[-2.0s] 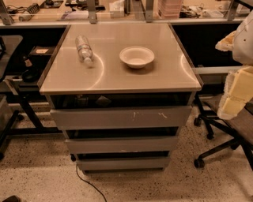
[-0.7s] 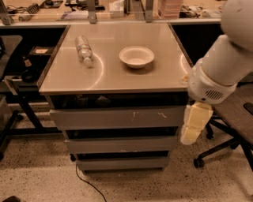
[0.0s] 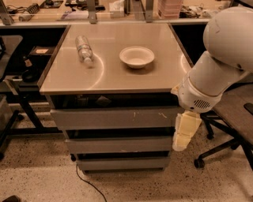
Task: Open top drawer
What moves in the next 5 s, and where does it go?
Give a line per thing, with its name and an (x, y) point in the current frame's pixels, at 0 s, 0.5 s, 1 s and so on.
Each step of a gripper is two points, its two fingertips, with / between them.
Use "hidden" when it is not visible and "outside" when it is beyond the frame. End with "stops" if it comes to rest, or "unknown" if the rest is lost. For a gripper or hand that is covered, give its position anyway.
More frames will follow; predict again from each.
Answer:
robot gripper with yellow fingers: (178, 148)/(173, 91) (167, 154)/(166, 102) (156, 159)/(159, 114) (154, 158)/(159, 113) (152, 157)/(158, 112) (150, 151)/(157, 109) (150, 147)/(157, 107) (150, 144)/(157, 106) (149, 145)/(156, 107) (148, 147)/(155, 109) (152, 153)/(158, 114)

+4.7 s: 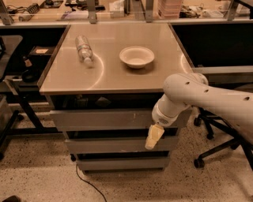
grey top drawer: (121, 108) (121, 113) (121, 116) (121, 119) (121, 122) (121, 123) (121, 124) (121, 128) stops
robot gripper with yellow fingers: (148, 147)/(155, 110) (154, 155)/(160, 116) (157, 161)/(162, 120) (159, 164)/(164, 124) (161, 168)/(165, 127) (165, 174)/(167, 129) (169, 179)/(170, 131) (187, 189)/(184, 136) (181, 185)/(180, 135) (169, 177)/(169, 131) (170, 180)/(168, 134)

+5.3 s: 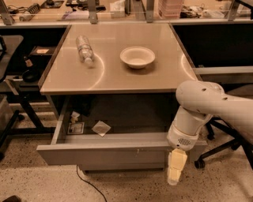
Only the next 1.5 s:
grey top drawer: (122, 129) (122, 131) (122, 133) (122, 136)
robot gripper with yellow fingers: (172, 183)/(169, 137) (182, 187)/(174, 141) (190, 192)/(178, 143) (202, 199)/(187, 149)

